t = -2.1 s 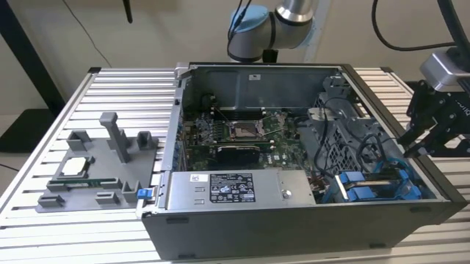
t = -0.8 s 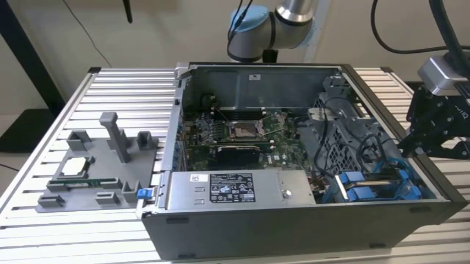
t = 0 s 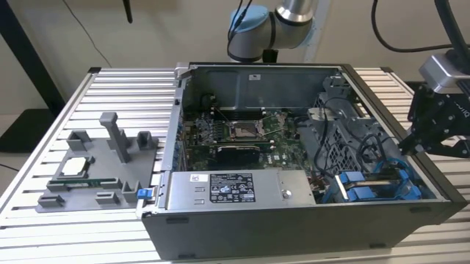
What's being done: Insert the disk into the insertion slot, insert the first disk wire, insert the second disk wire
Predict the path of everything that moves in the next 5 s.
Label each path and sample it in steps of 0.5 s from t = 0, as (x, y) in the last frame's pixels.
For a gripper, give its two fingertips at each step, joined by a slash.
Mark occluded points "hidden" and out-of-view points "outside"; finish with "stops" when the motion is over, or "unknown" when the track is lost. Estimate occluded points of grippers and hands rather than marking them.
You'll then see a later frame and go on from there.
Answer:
black disk cable: (383, 141) (383, 139) (381, 138) (379, 136) (377, 134) (374, 133) (371, 132) (367, 132) (364, 133) (363, 135) (363, 138)
gripper: (406, 150)/(406, 150) (406, 148)/(406, 148) (404, 146)/(404, 146) (401, 144)/(401, 144) (397, 142)/(397, 142) (394, 141)/(394, 141) (389, 141)/(389, 141) (384, 141)/(384, 141) (378, 141)/(378, 141) (377, 145)/(377, 145) (379, 151)/(379, 151)

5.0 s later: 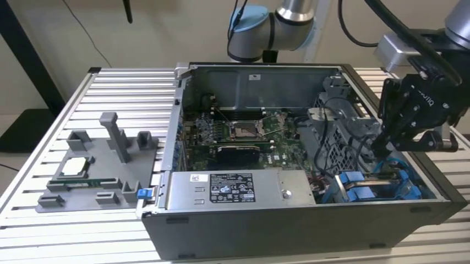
black disk cable: (363, 138) (362, 140) (360, 142) (360, 144) (361, 145) (362, 147) stops
gripper: (379, 151)/(379, 151) (376, 155)/(376, 155) (374, 157)/(374, 157) (374, 159)/(374, 159) (375, 162)/(375, 162) (376, 165)/(376, 165) stops

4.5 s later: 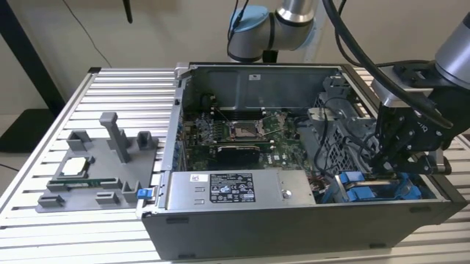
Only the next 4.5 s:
gripper: (377, 168)/(377, 168) (376, 169)/(376, 169) (376, 169)/(376, 169) (376, 169)/(376, 169) (376, 169)/(376, 169) (375, 170)/(375, 170) (375, 171)/(375, 171) (370, 142)/(394, 187) (372, 139)/(397, 184) (374, 136)/(399, 181)

